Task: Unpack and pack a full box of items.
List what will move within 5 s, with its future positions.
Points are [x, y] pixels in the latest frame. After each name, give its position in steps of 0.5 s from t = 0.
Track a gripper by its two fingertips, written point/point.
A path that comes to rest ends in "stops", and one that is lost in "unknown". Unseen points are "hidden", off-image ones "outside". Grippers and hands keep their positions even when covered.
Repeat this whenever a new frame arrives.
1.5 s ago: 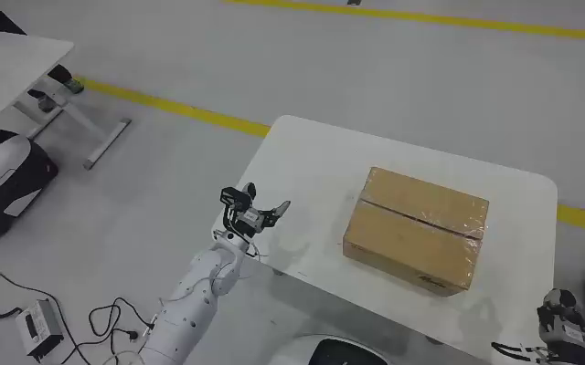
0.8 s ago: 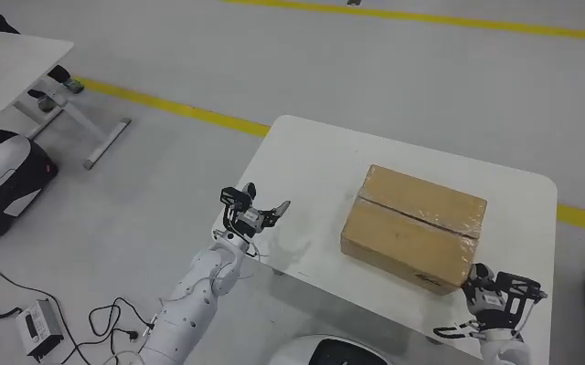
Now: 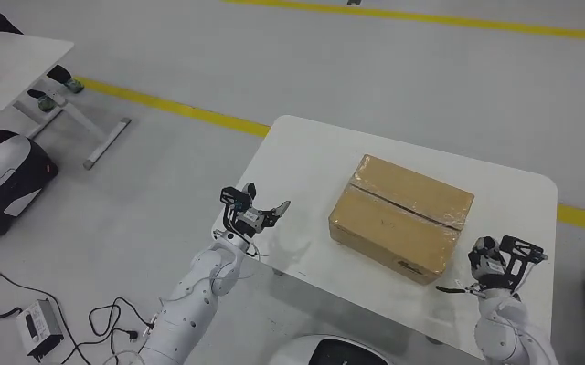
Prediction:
brown cardboard box: [400, 219] [392, 216] [384, 212] [380, 211] stops
clear packing tape strip: [406, 205] [397, 202] [388, 198] [384, 197] [384, 197] [384, 197] [384, 197] [384, 197] [381, 196] [375, 194] [364, 187]
robot's left gripper: [251, 184]/[291, 205] [251, 184]/[291, 205] [254, 185]/[294, 206] [303, 171]/[343, 205] [321, 173]/[361, 212] [360, 175]/[398, 222] [403, 190]/[434, 243] [406, 189]/[438, 242] [409, 182]/[429, 230] [417, 195]/[421, 205] [403, 176]/[403, 176]
robot's right gripper: [478, 238]/[478, 238] [444, 216]/[445, 216] [466, 210]/[466, 210] [519, 248]/[519, 248] [530, 268]/[531, 268] [530, 269]/[531, 269] [544, 281]/[544, 281] [539, 281]/[539, 281] [544, 285]/[545, 285] [543, 284]/[543, 284] [530, 276]/[530, 276]

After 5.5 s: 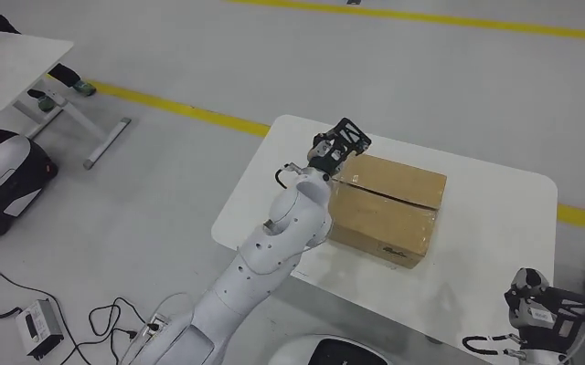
clear packing tape strip: [334, 170] [311, 164] [302, 161] [294, 157] [291, 155] [292, 156] [292, 156] [282, 159] [275, 169] [288, 186] [292, 190]
robot's left gripper: [341, 129]/[341, 129] [288, 119]/[288, 119] [263, 112]/[263, 112] [221, 112]/[267, 130] [203, 122]/[259, 125] [211, 129]/[264, 126] [215, 130]/[268, 130] [191, 130]/[241, 117] [194, 128]/[241, 111] [300, 169]/[347, 187] [340, 194]/[383, 228]
robot's right gripper: [519, 268]/[520, 268] [512, 262]/[512, 262] [511, 261]/[512, 261] [511, 261]/[512, 261] [500, 249]/[501, 249] [419, 226]/[419, 226] [412, 226]/[413, 226] [411, 228]/[412, 228] [423, 224]/[424, 224] [505, 242]/[505, 242] [534, 266]/[534, 266]

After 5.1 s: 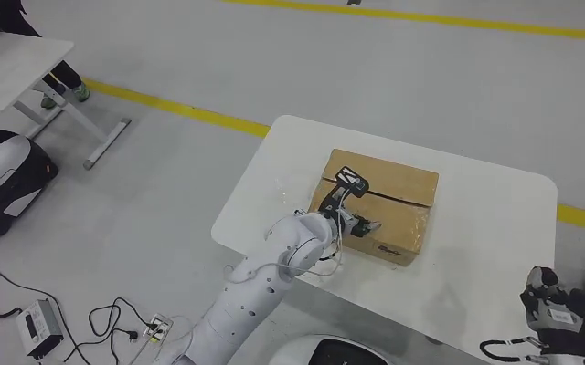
brown cardboard box: [372, 207] [372, 207] [374, 209] [376, 210] [378, 212] [388, 228] [388, 225] [388, 216] stops
robot's left gripper: [340, 193]/[383, 228] [350, 180]/[387, 223] [367, 156]/[380, 204] [372, 155]/[381, 196] [386, 177]/[386, 178] [398, 186]/[398, 187] [394, 169]/[400, 183] [381, 125]/[406, 169] [376, 124]/[399, 165] [377, 128]/[396, 168] [380, 114]/[411, 153]
robot's right gripper: [533, 266]/[533, 266] [520, 270]/[520, 270] [519, 270]/[520, 270] [520, 268]/[521, 269] [525, 268]/[526, 268] [537, 269]/[538, 269] [538, 272]/[539, 272] [542, 274]/[542, 275] stops

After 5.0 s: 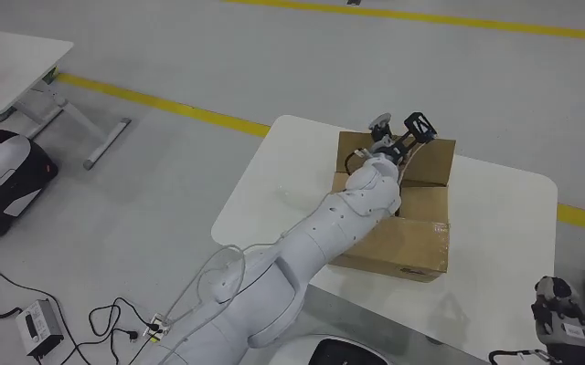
robot's left gripper: [380, 114]/[411, 153] [348, 119]/[389, 157] [319, 143]/[362, 184] [312, 135]/[358, 175] stops
robot's right gripper: [543, 275]/[543, 275] [486, 275]/[532, 270] [480, 267]/[527, 262] [436, 225]/[459, 215] [434, 221]/[437, 219] [437, 214]/[448, 207] [430, 222]/[445, 211] [427, 226]/[439, 216] [427, 233]/[430, 228] [422, 267]/[431, 237] [407, 309]/[409, 275]

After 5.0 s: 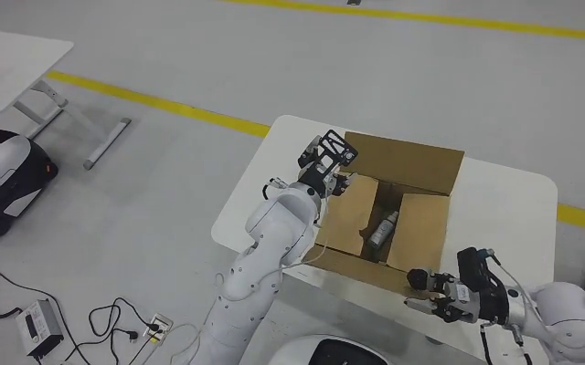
robot's left gripper: [312, 138]/[358, 178] [312, 138]/[358, 178] [312, 138]/[358, 178] [312, 138]/[358, 178] [322, 148]/[365, 190] [351, 168]/[389, 215] [358, 186]/[391, 232] [347, 189]/[369, 230] [343, 185]/[360, 213] [358, 183]/[359, 184] [355, 188]/[356, 189]
robot's right gripper: [407, 309]/[409, 275] [407, 321]/[407, 298] [405, 300]/[405, 299] [464, 221]/[464, 221] [472, 209]/[473, 209] [482, 222]/[482, 222] [467, 227]/[468, 227] [464, 226]/[465, 226] [462, 224]/[462, 224] [464, 224]/[465, 224] [481, 219]/[482, 219]

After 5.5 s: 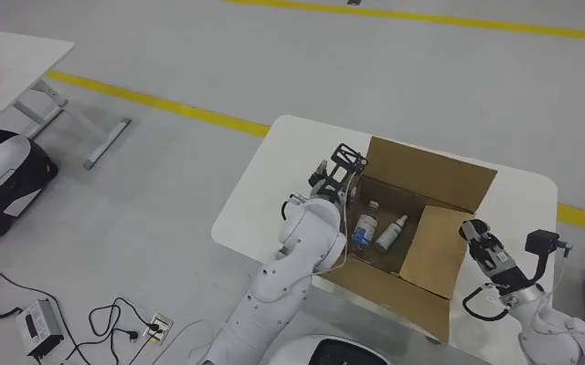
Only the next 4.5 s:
small white spray bottle: [391, 234] [398, 239] [400, 241] [400, 241] hidden hidden hidden [388, 239] stops
robot's left gripper: [317, 164]/[357, 192] [291, 153]/[330, 185] [290, 161]/[325, 192] [323, 147]/[366, 183] [393, 174]/[431, 228] [408, 194]/[445, 251] [391, 211]/[438, 248] [392, 220]/[442, 238] [387, 226]/[436, 240] [394, 234]/[440, 239]
robot's right gripper: [463, 221]/[463, 221] [448, 226]/[448, 226] [448, 226]/[449, 226] [491, 221]/[492, 221] [478, 240]/[479, 240] [459, 229]/[459, 229] [498, 231]/[499, 231] [504, 237]/[504, 237] [501, 237]/[501, 237] [479, 246]/[479, 246]

